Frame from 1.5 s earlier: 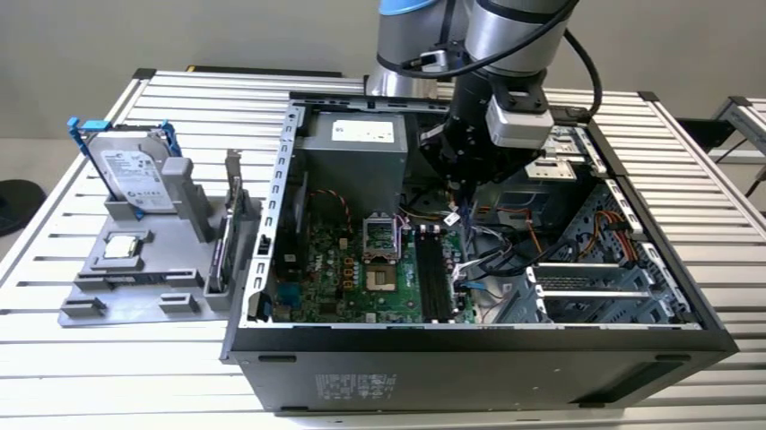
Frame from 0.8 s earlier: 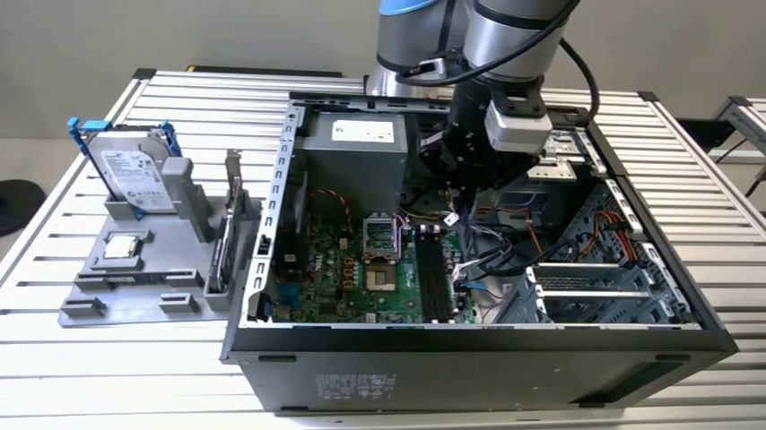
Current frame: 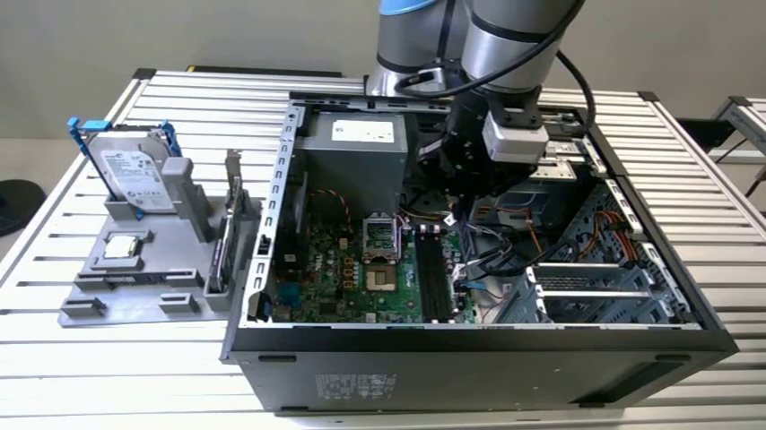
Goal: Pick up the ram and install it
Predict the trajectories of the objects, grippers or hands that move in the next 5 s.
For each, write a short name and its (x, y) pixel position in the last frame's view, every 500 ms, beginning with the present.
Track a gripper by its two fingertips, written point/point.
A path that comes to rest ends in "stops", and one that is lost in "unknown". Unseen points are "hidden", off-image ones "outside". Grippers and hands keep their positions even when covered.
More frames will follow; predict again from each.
RAM stick: (462, 228) (461, 231) (460, 235) (459, 238) (458, 241) (458, 244) (457, 247) (455, 251) (454, 256) stops
gripper: (460, 215)/(460, 215) (459, 219)/(459, 219) (459, 223)/(459, 223) (458, 228)/(458, 228) (457, 232)/(457, 232) (456, 236)/(456, 236) (455, 241)/(455, 241) (453, 246)/(453, 246) (453, 251)/(453, 251) (452, 255)/(452, 255) (451, 257)/(451, 257)

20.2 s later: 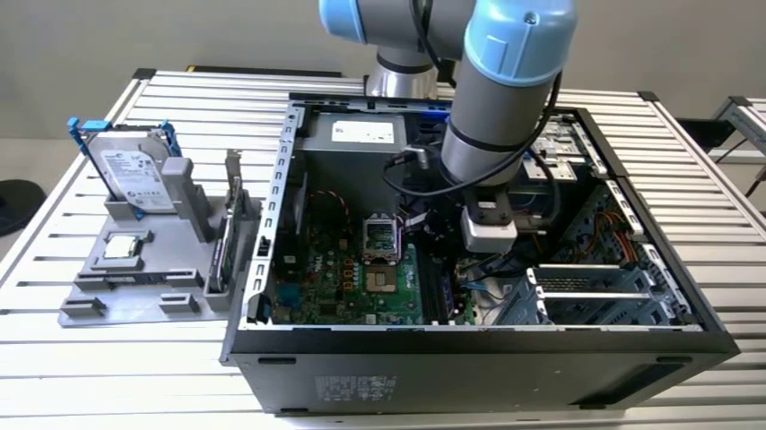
gripper: (444, 271)/(444, 271) (444, 271)/(444, 271) (444, 271)/(444, 271) (444, 271)/(444, 271) (432, 269)/(457, 269) (414, 265)/(478, 266) (414, 262)/(479, 263) (416, 255)/(482, 257) (417, 249)/(485, 251) (449, 256)/(449, 256) (446, 256)/(446, 256)

